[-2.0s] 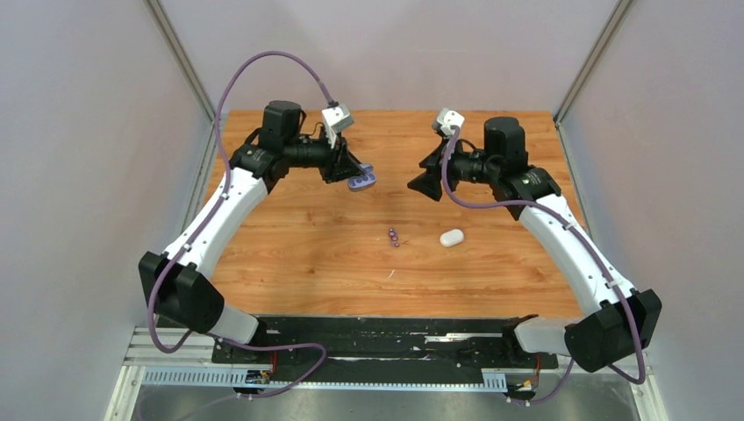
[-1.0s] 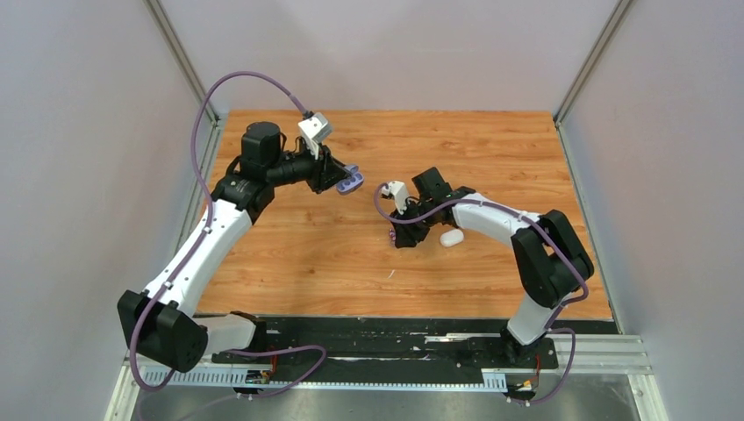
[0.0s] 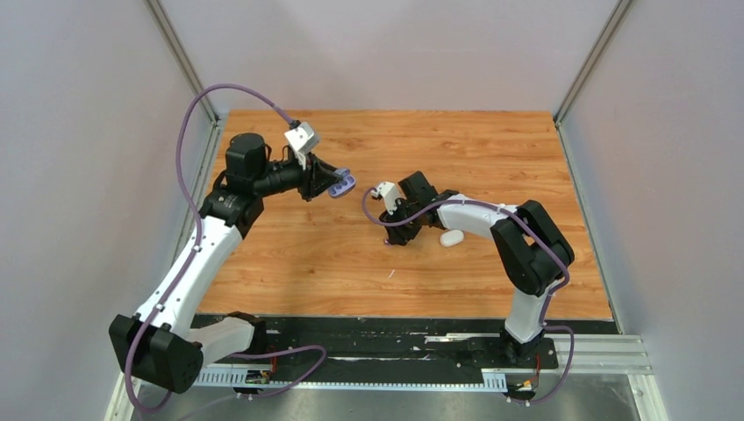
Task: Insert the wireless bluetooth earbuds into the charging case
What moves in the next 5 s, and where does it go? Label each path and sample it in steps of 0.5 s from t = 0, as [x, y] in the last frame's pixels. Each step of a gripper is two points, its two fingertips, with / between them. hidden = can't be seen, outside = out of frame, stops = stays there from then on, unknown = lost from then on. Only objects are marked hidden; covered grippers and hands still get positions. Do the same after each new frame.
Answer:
purple charging case: [342, 184] [339, 191] [338, 192] [336, 192] [335, 192] [335, 193] [335, 193] [335, 193] [340, 186] [347, 177] [362, 181]
purple earbud 1: [387, 242] [387, 242] [386, 242] [386, 242] [386, 242] [387, 242] [387, 242] [386, 243] [390, 211] [394, 174] [383, 179]
robot's left gripper: [339, 172]/[342, 177] [337, 181]/[339, 188] [337, 180]/[340, 186] [335, 180]/[338, 186] [334, 181]/[337, 187] [334, 181]/[337, 187] [334, 181]/[337, 187] [334, 182]/[337, 188] [334, 182]/[337, 188] [346, 166]/[349, 172] [373, 171]/[375, 177]
robot's right gripper: [391, 242]/[396, 235] [395, 229]/[401, 219] [395, 239]/[395, 231] [394, 239]/[393, 229] [392, 245]/[388, 235] [390, 247]/[386, 238] [390, 248]/[387, 240] [391, 248]/[389, 243] [392, 247]/[391, 245] [397, 177]/[397, 177] [377, 180]/[377, 182]

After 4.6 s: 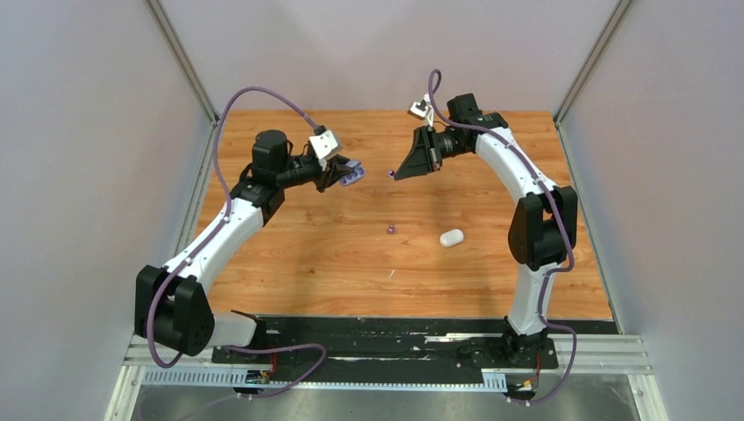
purple charging case: [351, 173] [365, 183] [377, 191] [382, 190] [379, 184] [377, 178] [376, 180] [375, 179] [375, 180] [374, 185] [364, 193]
purple earbud 1: [392, 173] [381, 180] [371, 186] [371, 183] [370, 183] [370, 184] [369, 185] [369, 185] [370, 187] [387, 198] [402, 240]
robot's left gripper: [351, 164]/[354, 169] [373, 171]/[376, 177] [379, 180]/[381, 184] [383, 179]/[385, 183] [380, 176]/[382, 179] [379, 167]/[380, 171] [380, 170]/[382, 174] [378, 167]/[380, 171] [378, 169]/[380, 174] [374, 174]/[376, 179] [363, 182]/[366, 188]
robot's right gripper: [395, 177]/[395, 178] [375, 180]/[374, 182] [374, 183]/[374, 184] [375, 182]/[374, 183] [373, 184]/[373, 185] [374, 186]/[374, 187] [372, 187]/[372, 188] [373, 188]/[374, 189] [374, 189]/[375, 190] [391, 199]/[391, 199] [407, 243]/[407, 245]

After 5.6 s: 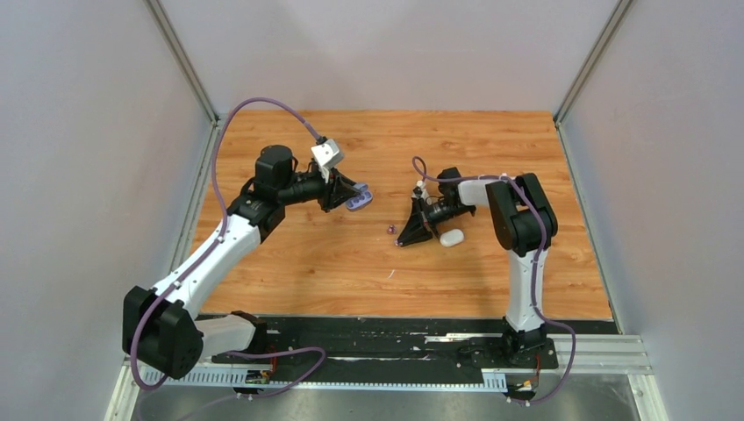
purple charging case: [358, 198] [351, 193] [341, 186] [335, 185] stops
robot's left gripper: [357, 187]/[360, 191] [356, 186]/[359, 191] [340, 176]/[344, 180] [330, 174]/[335, 178] stops
robot's right gripper: [400, 241]/[400, 242] [408, 235]/[416, 239] [406, 226]/[413, 217] [410, 254]/[412, 229] [402, 254]/[402, 230] [404, 257]/[403, 233] [401, 254]/[401, 231] [395, 246]/[397, 222] [398, 254]/[398, 230] [398, 253]/[397, 230] [398, 245]/[399, 223]

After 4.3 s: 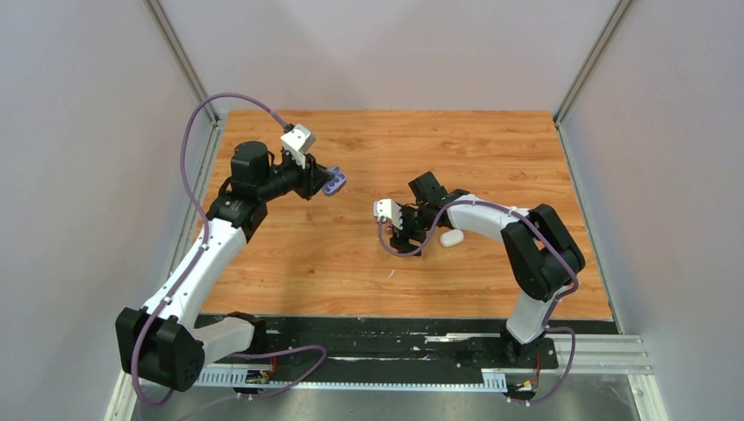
purple earbud 1: hidden hidden hidden hidden [420, 213] [416, 217] [415, 219] [415, 219] [416, 218] [417, 217] [395, 193]
robot's left gripper: [328, 170]/[333, 174] [328, 170]/[333, 174] [328, 170]/[333, 174] [329, 175]/[333, 178] [330, 174]/[334, 178] [336, 179]/[340, 183] [335, 181]/[339, 184] [333, 179]/[337, 183] [332, 179]/[336, 183] [334, 180]/[338, 184] [340, 180]/[344, 183]
robot's right gripper: [398, 254]/[397, 230] [398, 249]/[398, 227] [404, 228]/[409, 212] [414, 207]/[416, 203] [418, 207]/[419, 206] [413, 204]/[414, 202] [405, 216]/[417, 212] [412, 216]/[421, 214] [412, 216]/[414, 216] [416, 215]/[417, 215] [407, 164]/[408, 163]

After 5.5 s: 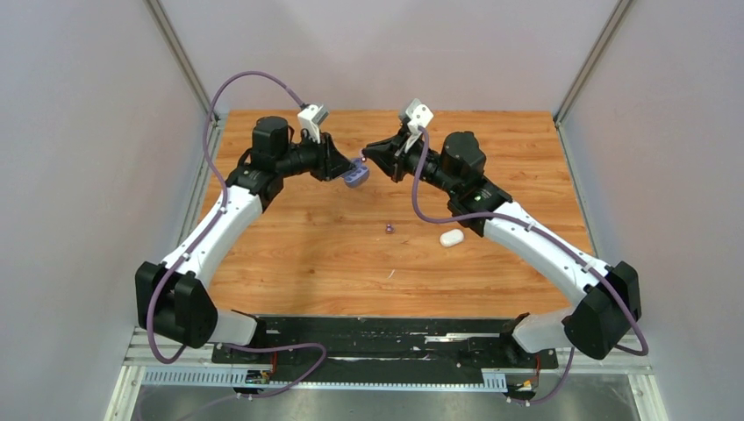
robot's right gripper: [365, 149]/[366, 148] [358, 146]/[359, 145] [352, 151]/[353, 150] stops

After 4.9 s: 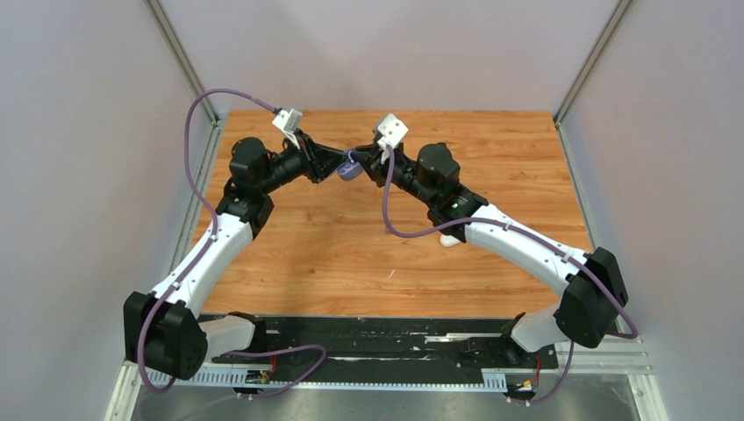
purple charging case: [350, 166] [352, 165] [352, 166] [354, 166] [355, 166] [355, 167] [354, 167] [354, 170] [354, 174] [355, 189] [355, 193]
purple earbud 1: [350, 156] [351, 155] [352, 157] [355, 156] [356, 157] [356, 158] [358, 162] [359, 167] [360, 172] [360, 189] [360, 193]
robot's left gripper: [346, 153]/[349, 155] [348, 152]/[351, 154] [349, 152]/[352, 154] [349, 151]/[352, 153] [350, 152]/[353, 154] [349, 152]/[352, 154] [350, 153]/[353, 155] [350, 154]/[353, 157] [352, 157]/[355, 161] [355, 176]/[357, 182] [356, 182]/[358, 188]
robot's right gripper: [352, 154]/[354, 151] [352, 152]/[355, 149] [353, 158]/[355, 154] [358, 151]/[360, 148] [357, 154]/[359, 151] [357, 157]/[359, 154] [359, 162]/[361, 158] [359, 170]/[367, 159] [375, 184]/[391, 159] [370, 184]/[378, 170] [373, 188]/[374, 183]

